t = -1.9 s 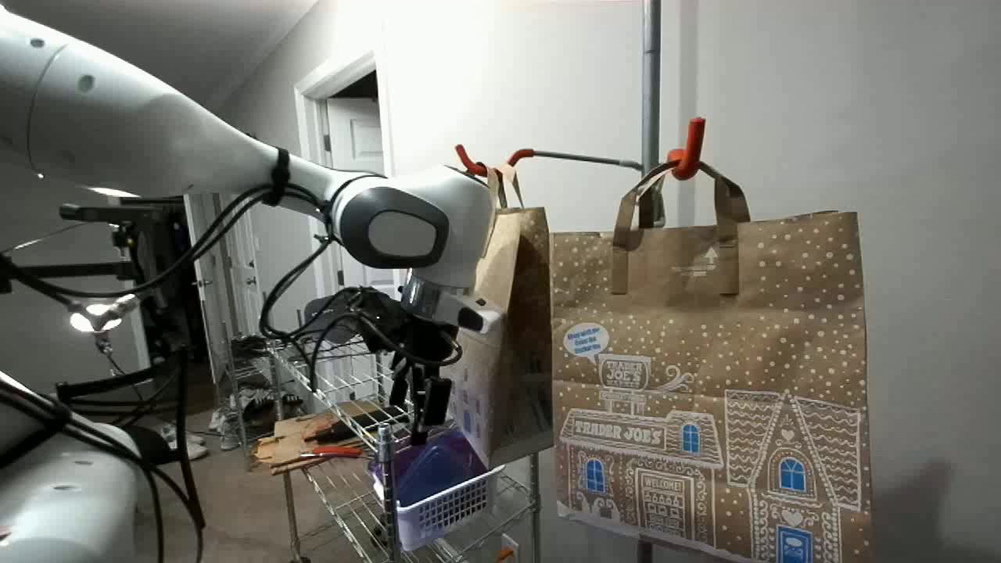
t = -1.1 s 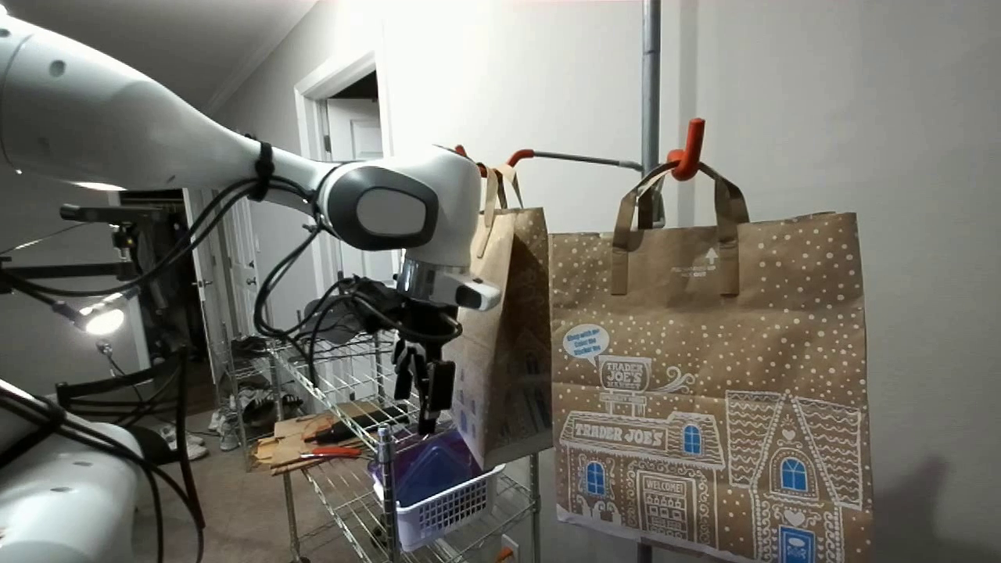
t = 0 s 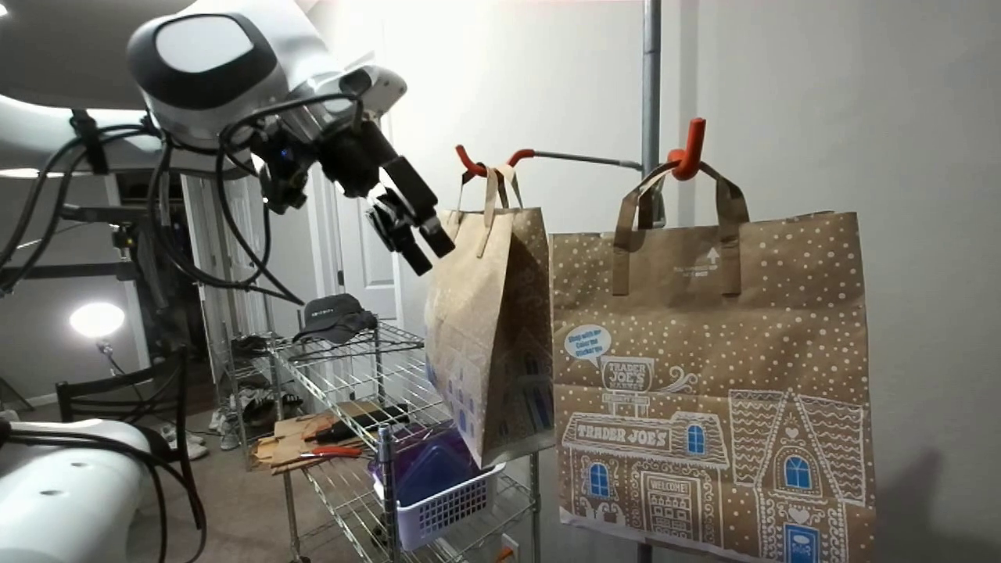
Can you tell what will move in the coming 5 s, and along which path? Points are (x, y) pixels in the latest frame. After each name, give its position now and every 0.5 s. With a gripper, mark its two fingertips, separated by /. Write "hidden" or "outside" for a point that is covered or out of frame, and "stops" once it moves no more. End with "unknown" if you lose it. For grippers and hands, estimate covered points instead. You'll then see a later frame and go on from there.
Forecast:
gripper: (447, 253)/(429, 271) (469, 152)/(449, 189) (478, 139)/(447, 179) (477, 138)/(447, 178) (479, 117)/(446, 156) (475, 129)/(437, 165) (478, 135)/(439, 172) stops

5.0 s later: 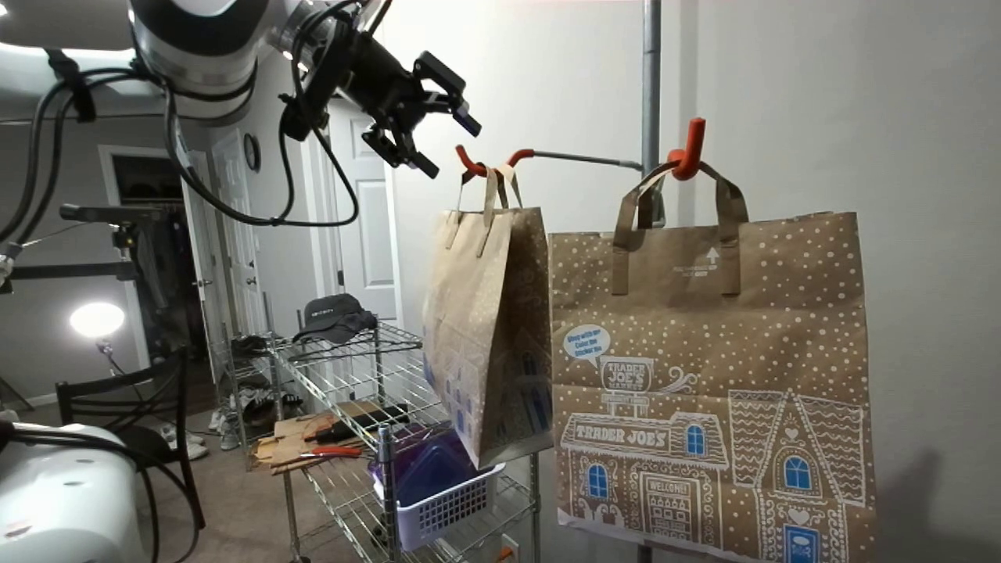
gripper: (477, 134)/(440, 173) (480, 130)/(442, 169) (515, 107)/(473, 152) (503, 115)/(460, 156) (490, 129)/(447, 169) (521, 135)/(475, 177) (538, 142)/(490, 180) (523, 143)/(473, 178) (524, 161)/(474, 191) (527, 166)/(479, 193) (534, 165)/(491, 192)

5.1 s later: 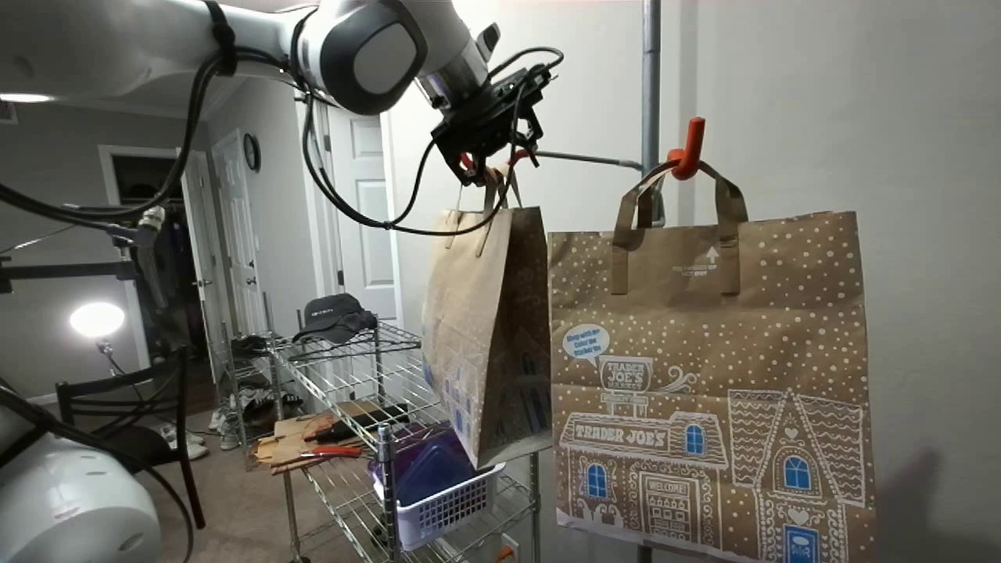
brown paper shopping bag: (490, 332) (490, 329) (487, 322) (488, 305) (483, 279) (473, 266) (461, 266) (441, 265) (421, 264) (433, 271) (430, 277)
gripper: (534, 166)/(494, 192) (529, 176)/(511, 188) (531, 177)/(529, 178) (533, 139)/(531, 141) (510, 124)/(508, 125) (483, 116)/(481, 117) (469, 124)/(467, 125) (439, 122)/(437, 123) (430, 136)/(428, 137) (461, 155)/(459, 156) (455, 176)/(453, 177)

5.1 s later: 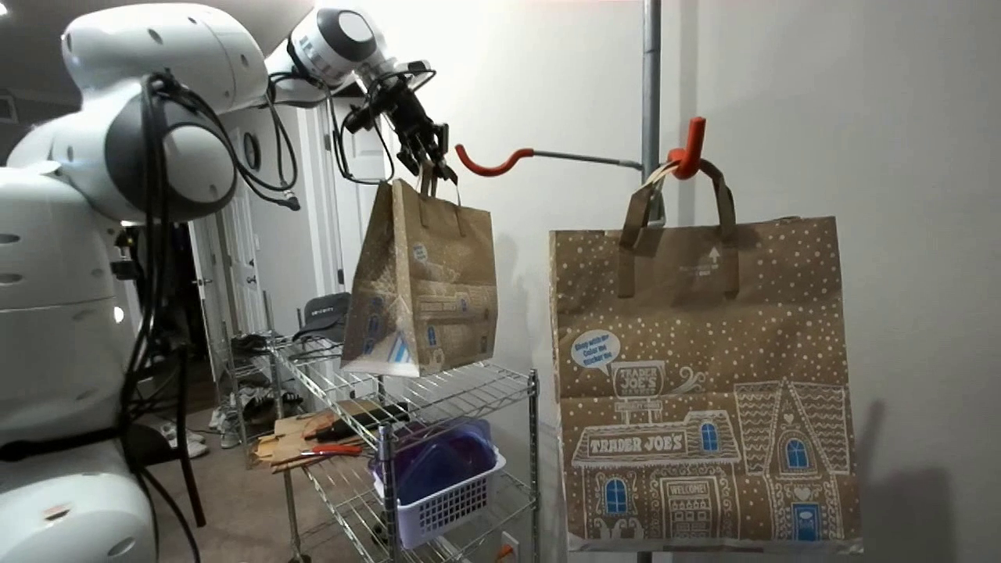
brown paper shopping bag: (424, 278) (408, 297) (410, 306) (416, 316) (414, 325) (398, 328) (381, 330) stops
gripper: (448, 180)/(447, 180) (433, 200)/(432, 200) (430, 214)/(428, 215) (431, 211)/(418, 218) (433, 182)/(404, 199) (424, 169)/(389, 185) (422, 179)/(384, 194) (422, 169)/(383, 187) (395, 141)/(351, 163) (439, 179)/(399, 208) (453, 231)/(415, 257)

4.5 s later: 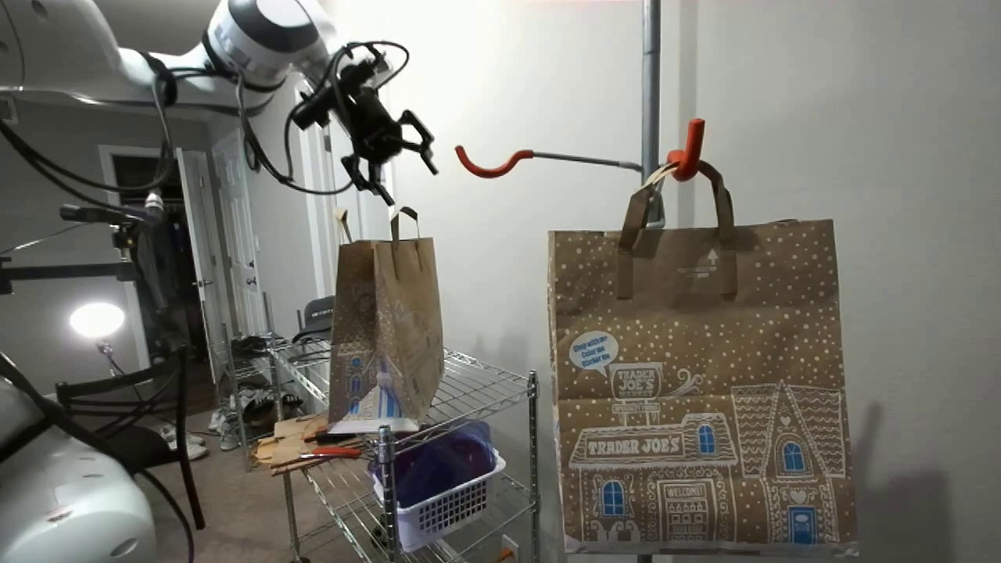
brown paper shopping bag: (385, 332) (385, 332) (385, 332) (384, 332) (383, 332) (372, 329) (361, 326) (357, 324) (353, 323) stops
gripper: (436, 174)/(396, 203) (454, 228)/(415, 255) (456, 254)/(417, 280) (455, 257)/(416, 283) (448, 305)/(409, 323) (439, 339)/(399, 352) (425, 346)/(386, 356) (426, 344)/(388, 353) (426, 338)/(389, 346) (421, 339)/(385, 346) (421, 355)/(384, 362)

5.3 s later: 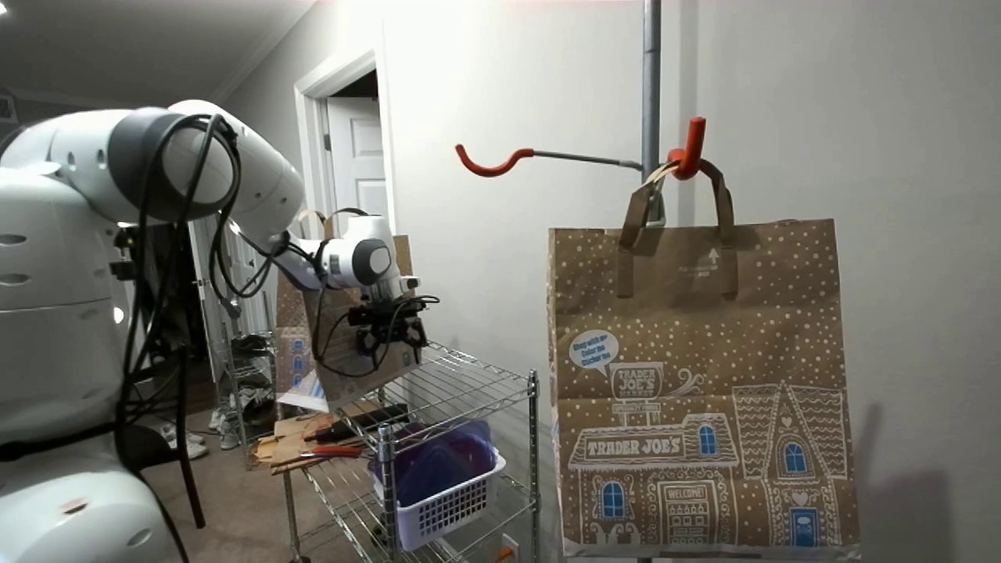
gripper: (416, 363)/(379, 369) (398, 377)/(360, 381) (391, 377)/(353, 381) (389, 374)/(351, 378) (369, 355)/(328, 359) (363, 377)/(320, 377) (400, 341)/(361, 340) (434, 352)/(398, 342) (479, 325)/(440, 316) (540, 248)/(496, 251) (602, 187)/(551, 193)

